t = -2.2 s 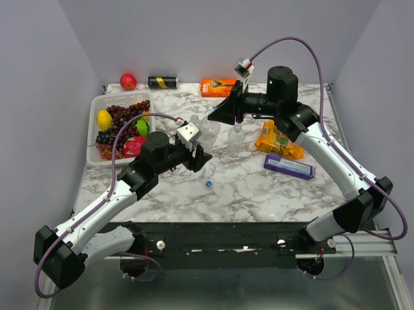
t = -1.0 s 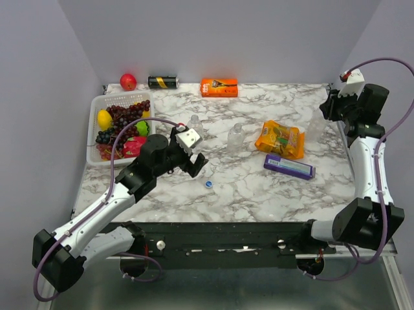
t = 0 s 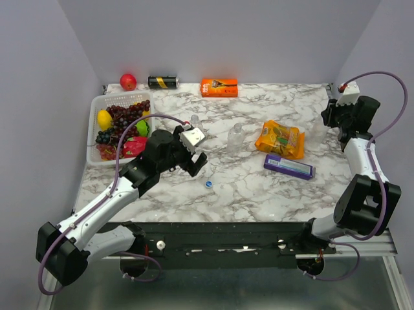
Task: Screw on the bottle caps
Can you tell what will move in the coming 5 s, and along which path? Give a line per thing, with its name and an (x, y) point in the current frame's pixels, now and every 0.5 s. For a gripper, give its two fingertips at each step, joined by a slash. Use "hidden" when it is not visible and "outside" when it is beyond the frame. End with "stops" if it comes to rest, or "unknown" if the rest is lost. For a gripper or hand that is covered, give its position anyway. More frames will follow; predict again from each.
clear plastic bottle: (235, 139) (235, 139) (235, 139) (235, 139) (235, 139) (235, 139) (236, 138) (231, 141) (224, 145) (222, 141) (204, 134)
robot's left gripper: (193, 143)/(207, 160) (193, 143)/(207, 161) (193, 143)/(207, 161) (194, 144)/(208, 162) (192, 145)/(206, 162) (177, 142)/(194, 158) (176, 145)/(192, 160) (198, 151)/(210, 169) (216, 145)/(226, 163) (220, 148)/(228, 163) (206, 144)/(214, 157)
robot's right gripper: (324, 113)/(331, 112) (322, 115)/(333, 113) (323, 115)/(337, 114) (319, 116)/(340, 114) (278, 107)/(296, 94) (235, 136)/(244, 120) (235, 124)/(238, 121) (232, 118)/(234, 112) (222, 133)/(223, 127) (221, 129)/(221, 123) (223, 120)/(224, 103)

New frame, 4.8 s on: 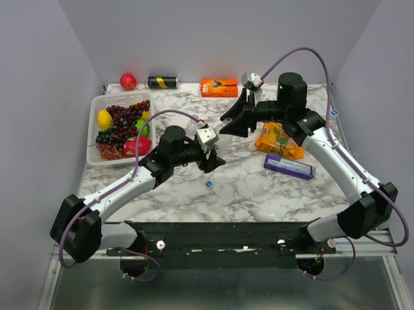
clear plastic bottle: (221, 140) (177, 125) (141, 115) (139, 117) (141, 118) (142, 120) (143, 120) (169, 138) (198, 159) (203, 165) (201, 168)
blue and white bottle cap: (208, 185) (208, 185) (208, 185) hidden hidden hidden hidden hidden (228, 152) (226, 157) (222, 159)
robot's left gripper: (219, 148)/(226, 161) (178, 138)/(190, 149) (144, 133)/(159, 137) (145, 135)/(160, 139) (147, 137)/(161, 141) (148, 139)/(162, 142) (150, 138)/(163, 142) (162, 146)/(173, 154) (204, 167)/(207, 182) (211, 165)/(213, 181) (207, 165)/(210, 180)
robot's right gripper: (221, 130)/(221, 119) (219, 131)/(218, 118) (219, 182)/(211, 171) (211, 188)/(204, 178) (211, 188)/(204, 179) (210, 188)/(205, 181) (210, 188)/(205, 181) (219, 174)/(216, 169) (232, 150)/(230, 143) (227, 161)/(224, 154) (225, 161)/(222, 155)

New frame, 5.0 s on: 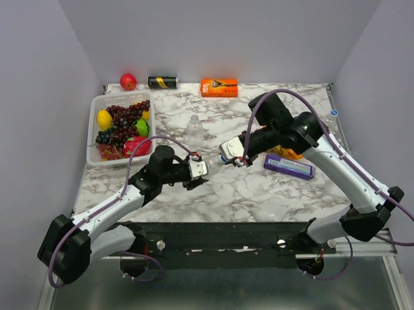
clear plastic bottle: (201, 169) (201, 165) (201, 157) (200, 151) (198, 148) (196, 145) (196, 142) (203, 151) (208, 162) stops
blue and white bottle cap: (222, 159) (217, 151) (214, 142) (210, 135) (208, 133) hidden (200, 124) (211, 133) (231, 156) (231, 159) (230, 161)
robot's left gripper: (206, 165)/(209, 180) (203, 159)/(209, 173) (195, 151)/(204, 163) (189, 148)/(200, 158) (187, 148)/(199, 157) (185, 150)/(197, 158) (189, 150)/(202, 157) (199, 154)/(209, 163) (211, 164)/(214, 178) stops
robot's right gripper: (224, 162)/(221, 155) (218, 155)/(215, 148) (212, 145)/(211, 139) (210, 140)/(210, 135) (207, 136)/(209, 132) (205, 134)/(208, 130) (206, 130)/(213, 121) (226, 147)/(230, 127) (239, 164)/(230, 146) (239, 170)/(229, 157) (234, 168)/(226, 159)

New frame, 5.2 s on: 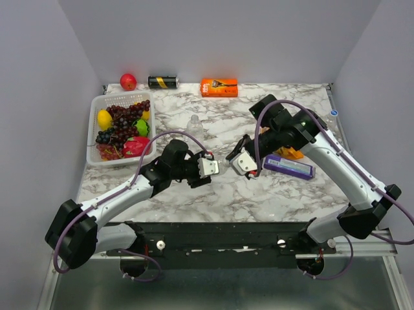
clear plastic bottle: (206, 165) (200, 158) (197, 151) (199, 158) (202, 165) (203, 166) (204, 164) (203, 159) (202, 154) (201, 150) (203, 159)
blue and white bottle cap: (229, 162) (219, 149) (210, 136) (218, 149) (226, 162) (228, 163) (228, 160) (226, 153) (223, 144) (220, 136) (227, 151)
robot's left gripper: (210, 165)/(212, 180) (195, 155)/(203, 167) (179, 151)/(190, 161) (197, 157)/(202, 171) (202, 161)/(203, 177) (203, 160)/(205, 176) (204, 160)/(206, 175) (179, 135)/(191, 144) (172, 132)/(184, 141) (186, 144)/(196, 155) (202, 157)/(205, 172)
robot's right gripper: (232, 166)/(226, 160) (215, 145)/(215, 138) (208, 133)/(214, 130) (246, 158)/(243, 140) (240, 166)/(232, 150) (235, 170)/(227, 158) (229, 166)/(225, 159) (203, 120)/(205, 116) (204, 124)/(210, 120) (228, 128)/(230, 113) (237, 158)/(230, 139)

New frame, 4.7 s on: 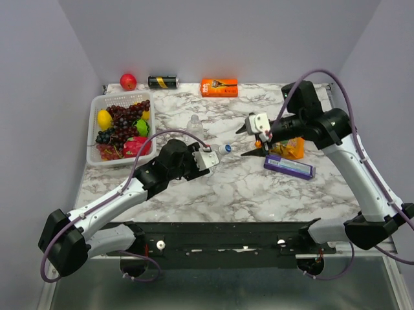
clear plastic bottle: (202, 157) (203, 160) (204, 162) (199, 147) (197, 136) (203, 151) (206, 159) (204, 147) (209, 149) (209, 152) (208, 162)
blue and white bottle cap: (226, 149) (228, 154) (229, 158) (220, 138) (215, 123) (226, 145) (232, 158) (226, 138) (231, 156) (233, 154) (233, 161)
robot's left gripper: (197, 153)/(203, 167) (203, 157)/(206, 172) (203, 157)/(206, 172) (189, 140)/(198, 152) (175, 130)/(185, 140) (196, 153)/(200, 167) (203, 156)/(204, 171) (195, 144)/(201, 158) (186, 125)/(189, 134) (199, 133)/(202, 147) (204, 163)/(205, 178)
robot's right gripper: (241, 154)/(236, 133) (236, 164)/(227, 149) (231, 163)/(225, 155) (217, 136)/(216, 129) (211, 121)/(215, 118) (244, 168)/(239, 148) (234, 162)/(229, 151) (226, 146)/(225, 138) (214, 123)/(215, 123) (232, 115)/(233, 104) (239, 162)/(234, 145)

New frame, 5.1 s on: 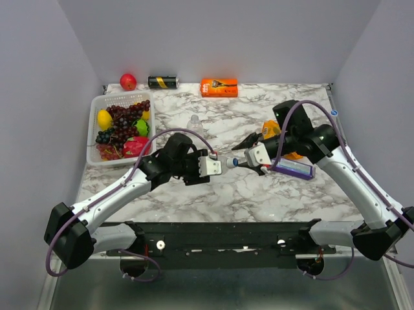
clear plastic bottle: (208, 164) (208, 164) (206, 158) (201, 136) (203, 135) (210, 138) (218, 140) (221, 138) (226, 133) (239, 124) (248, 118)
blue and white bottle cap: (233, 163) (233, 163) (230, 154) (214, 121) (213, 119) (216, 121) (223, 124) (224, 120) (224, 116) hidden hidden
robot's left gripper: (204, 163)/(205, 178) (204, 164)/(205, 179) (203, 156)/(206, 171) (184, 134)/(195, 144) (189, 135)/(201, 143) (207, 149)/(217, 159) (221, 154)/(229, 164) (223, 154)/(230, 165) (200, 148)/(215, 163) (185, 159)/(201, 174) (184, 156)/(200, 170)
robot's right gripper: (238, 165)/(232, 150) (236, 170)/(230, 159) (229, 157)/(227, 152) (213, 123)/(214, 118) (215, 119)/(224, 110) (232, 131)/(243, 123) (220, 135)/(228, 122) (217, 126)/(219, 121) (227, 107)/(230, 102) (240, 101)/(244, 96) (242, 100)/(248, 95)

